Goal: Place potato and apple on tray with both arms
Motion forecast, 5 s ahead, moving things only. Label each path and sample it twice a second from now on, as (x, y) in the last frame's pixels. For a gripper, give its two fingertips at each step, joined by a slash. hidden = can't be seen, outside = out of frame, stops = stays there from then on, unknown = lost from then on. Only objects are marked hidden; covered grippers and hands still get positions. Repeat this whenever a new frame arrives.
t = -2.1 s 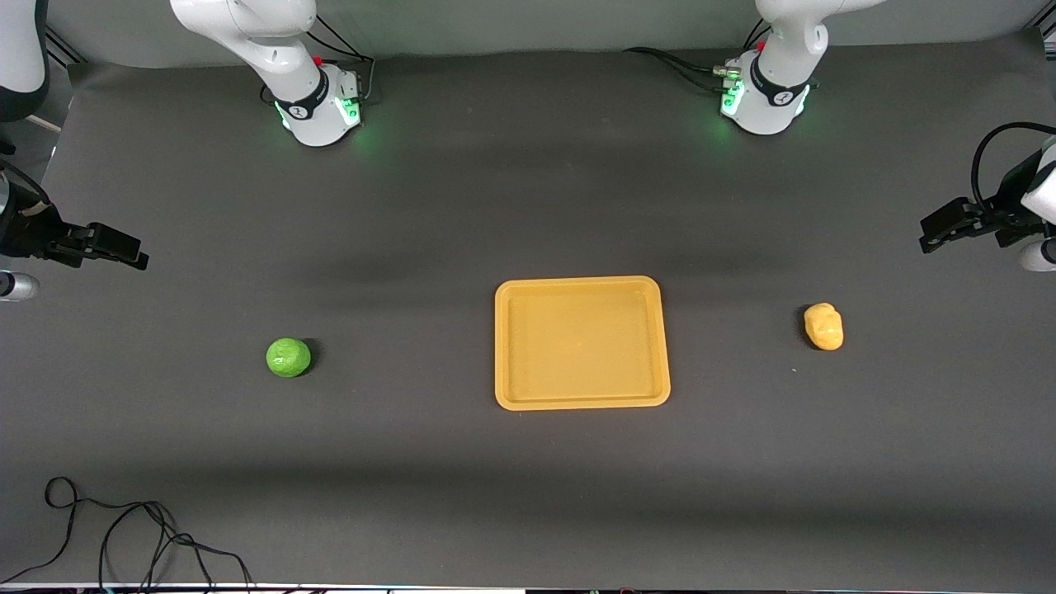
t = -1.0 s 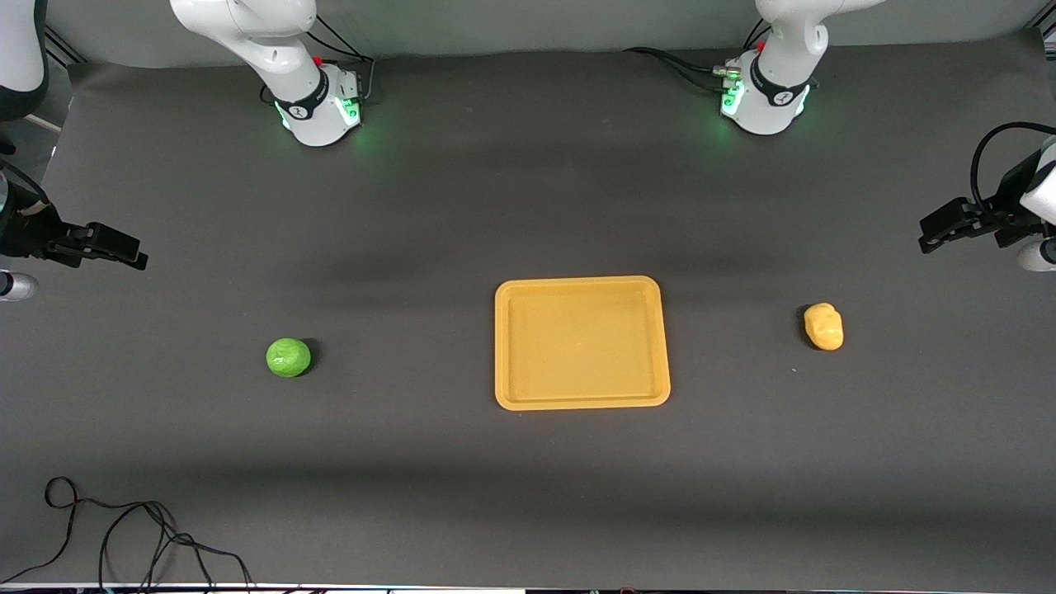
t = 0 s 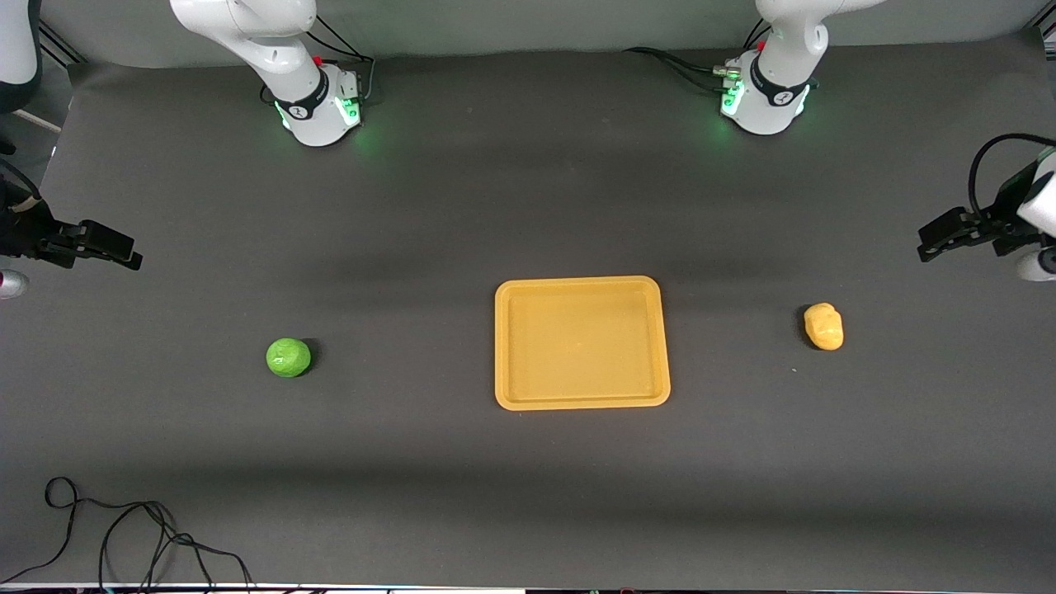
yellow potato: (823, 327) (823, 327) (823, 327) (823, 327) (822, 326) (811, 323) (751, 317) (691, 310) (643, 307) (636, 312) (629, 318)
robot's left gripper: (924, 256)/(994, 250) (881, 290)/(941, 286) (858, 317)/(912, 314) (816, 347)/(860, 344) (800, 340)/(842, 337) (801, 330)/(829, 327) (799, 329)/(830, 330) (728, 307)/(763, 310) (612, 318)/(643, 318) (612, 321)/(640, 320) (619, 325)/(647, 324)
robot's right gripper: (76, 262)/(137, 264) (73, 262)/(134, 264) (73, 262)/(134, 264) (73, 262)/(134, 264) (73, 262)/(134, 264) (73, 262)/(134, 264) (73, 262)/(135, 264) (83, 266)/(144, 267) (87, 267)/(147, 268) (89, 269)/(149, 270) (97, 269)/(157, 270)

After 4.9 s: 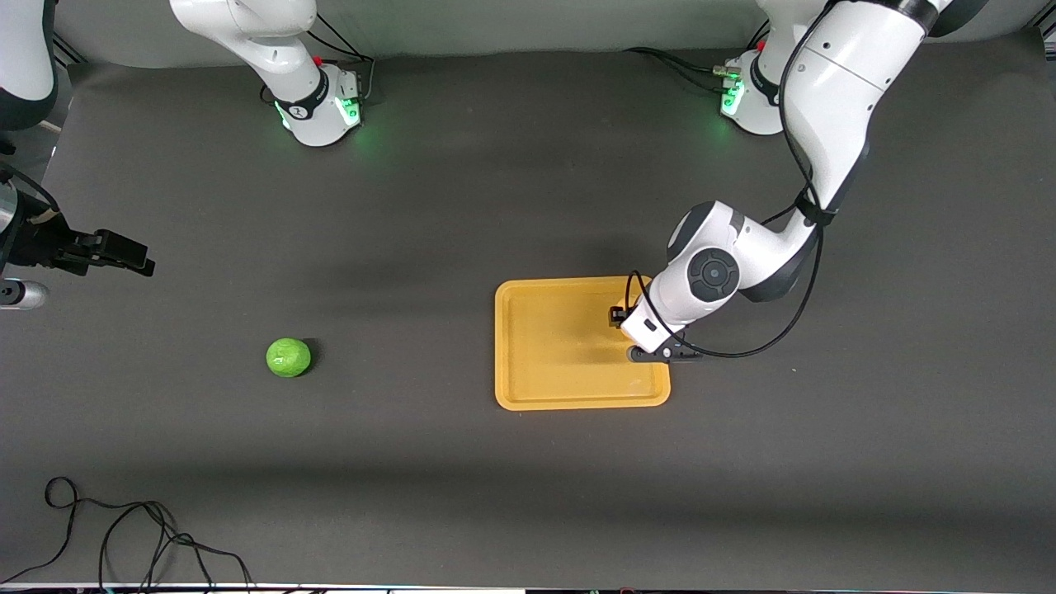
green apple: (289, 356) (289, 356) (289, 356) (289, 356) (289, 356) (288, 356) (277, 355) (248, 349) (235, 343) (364, 322) (530, 289)
robot's left gripper: (618, 324)/(647, 323) (618, 326)/(651, 325) (631, 342)/(675, 339) (756, 355)/(809, 348) (896, 343)/(953, 337) (934, 269)/(1005, 260) (924, 248)/(994, 238) (923, 259)/(994, 251) stops
robot's right gripper: (90, 269)/(150, 270) (130, 275)/(191, 273) (163, 300)/(219, 299) (206, 327)/(254, 328) (242, 349)/(286, 350) (258, 360)/(300, 361) (266, 358)/(306, 359) (259, 362)/(293, 363) (206, 345)/(250, 344) (348, 322)/(394, 325) (508, 294)/(552, 298)

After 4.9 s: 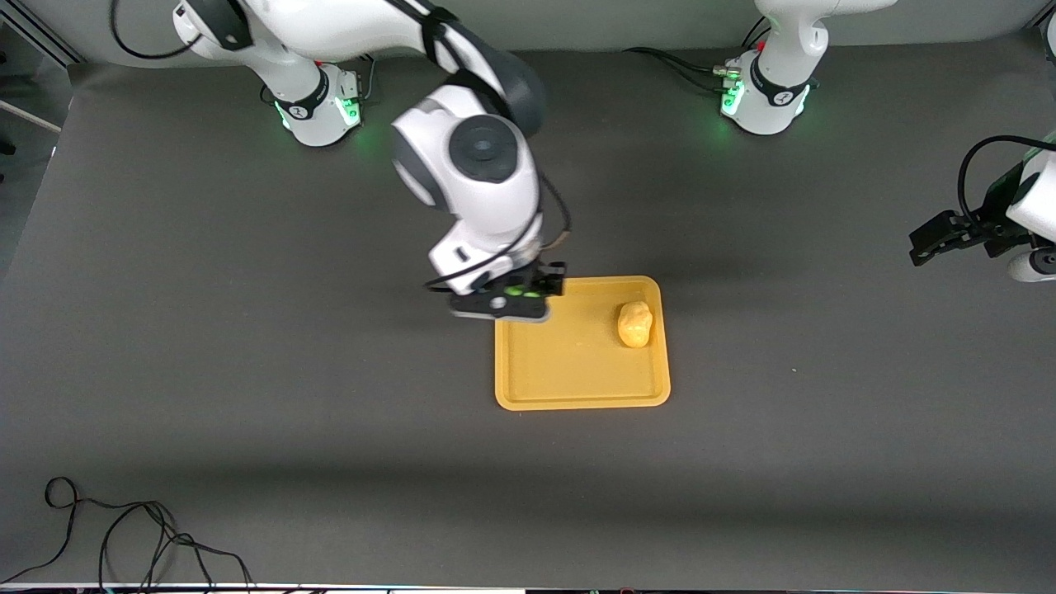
green apple: (526, 287) (556, 306) (573, 321) (572, 331) (569, 337) stops
robot's right gripper: (499, 294)/(543, 298) (542, 315)/(581, 316) (549, 329)/(585, 329) (551, 336)/(586, 336) (548, 341)/(582, 341) (545, 341)/(589, 341) (490, 316)/(546, 322) (304, 299)/(371, 298) (114, 275)/(181, 272) (74, 271)/(138, 271) (69, 262)/(133, 262)

